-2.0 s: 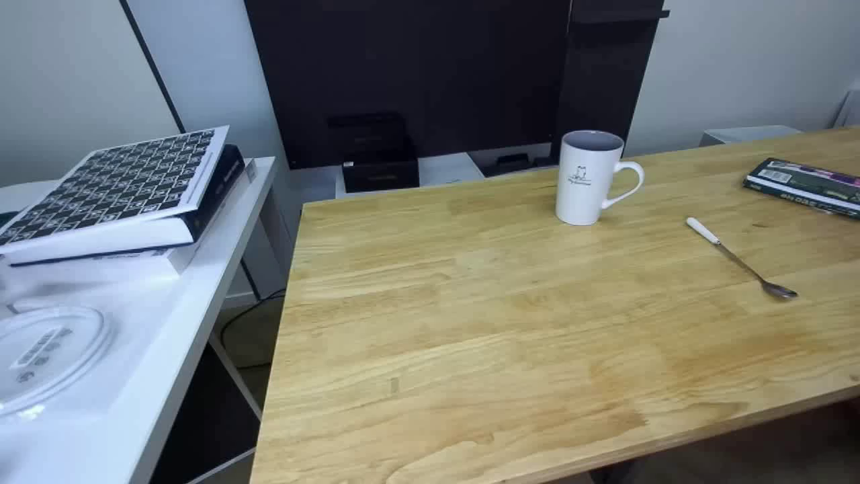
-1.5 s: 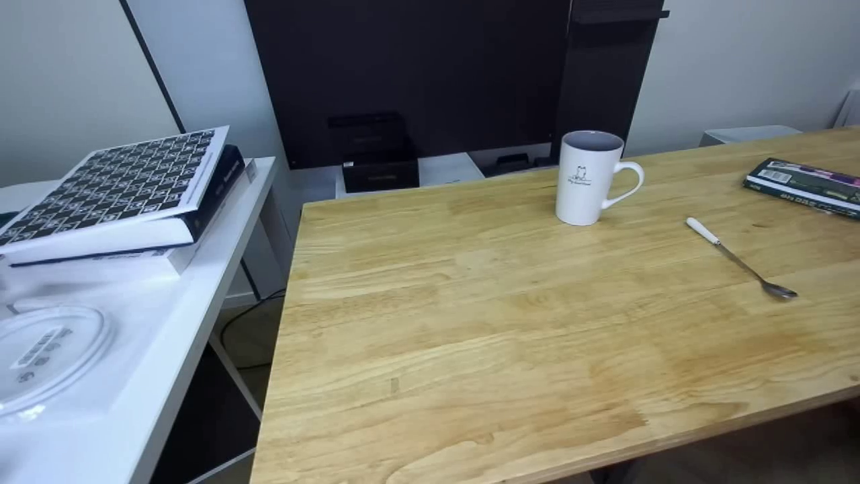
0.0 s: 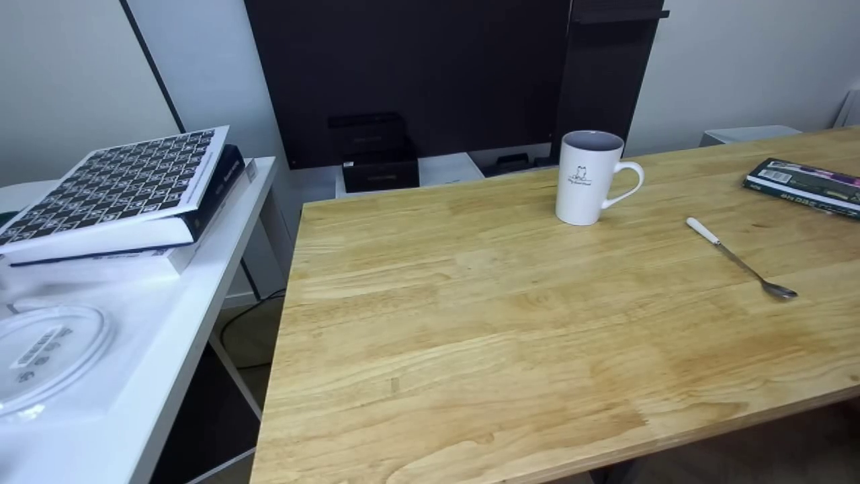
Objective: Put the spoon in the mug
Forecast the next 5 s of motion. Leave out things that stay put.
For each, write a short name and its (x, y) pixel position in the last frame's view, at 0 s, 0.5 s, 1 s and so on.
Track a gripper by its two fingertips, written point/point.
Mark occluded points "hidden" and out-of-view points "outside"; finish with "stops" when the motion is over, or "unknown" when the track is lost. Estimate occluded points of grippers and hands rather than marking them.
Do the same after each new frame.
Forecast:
gripper: outside outside/(846, 63) (830, 99)/(767, 105) (774, 133)/(712, 137) (763, 147)/(703, 152) (763, 148)/(704, 153) (759, 146)/(701, 150) (733, 160)/(678, 161) (729, 179)/(675, 181) (719, 195)/(666, 197) (717, 212)/(664, 215)

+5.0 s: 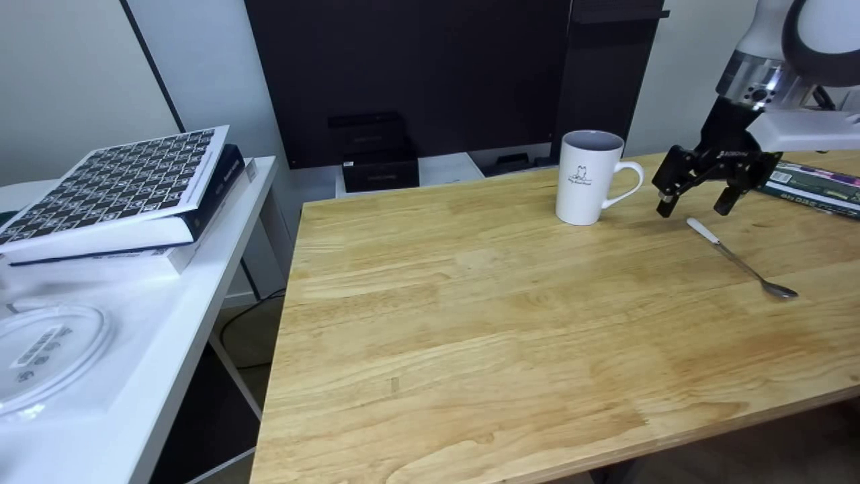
white-handled metal spoon: (742, 259) (742, 259) (742, 259) (742, 244) (733, 164) (705, 80) (662, 32) (618, 15) (598, 48) (592, 77) (590, 98)
gripper: (717, 212)/(664, 215) (715, 225)/(667, 227) (699, 226)/(677, 227) (700, 212)/(691, 212) (697, 130)/(688, 130) (684, 40)/(674, 41) outside outside outside (599, 27)/(589, 25) (593, 50)/(584, 49)

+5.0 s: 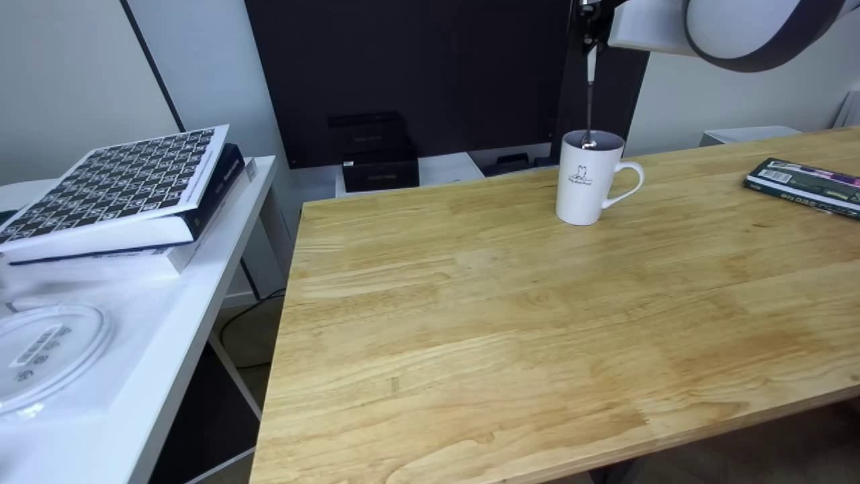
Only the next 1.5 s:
white-handled metal spoon: (590, 98) (589, 111) (585, 137) (583, 156)
gripper: (593, 50)/(584, 49) (591, 64)/(581, 63) (599, 65)/(567, 62) (623, 10)/(565, 8)

